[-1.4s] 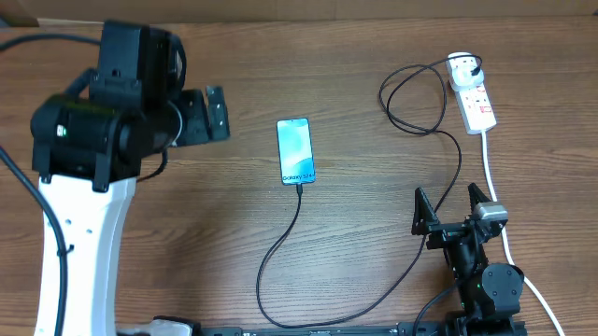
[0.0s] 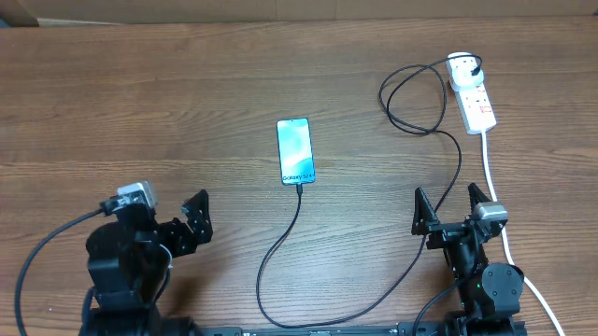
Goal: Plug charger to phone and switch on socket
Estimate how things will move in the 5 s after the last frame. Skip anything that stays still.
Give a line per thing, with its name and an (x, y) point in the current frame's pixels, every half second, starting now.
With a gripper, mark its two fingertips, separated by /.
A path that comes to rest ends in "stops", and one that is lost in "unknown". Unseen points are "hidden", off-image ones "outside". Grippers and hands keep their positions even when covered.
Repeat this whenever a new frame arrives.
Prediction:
robot's left gripper: (157, 207)/(203, 196) (168, 199)/(213, 197) (170, 199)/(216, 200) (164, 190)/(213, 194) (152, 190)/(199, 187) (152, 201)/(199, 194) stops

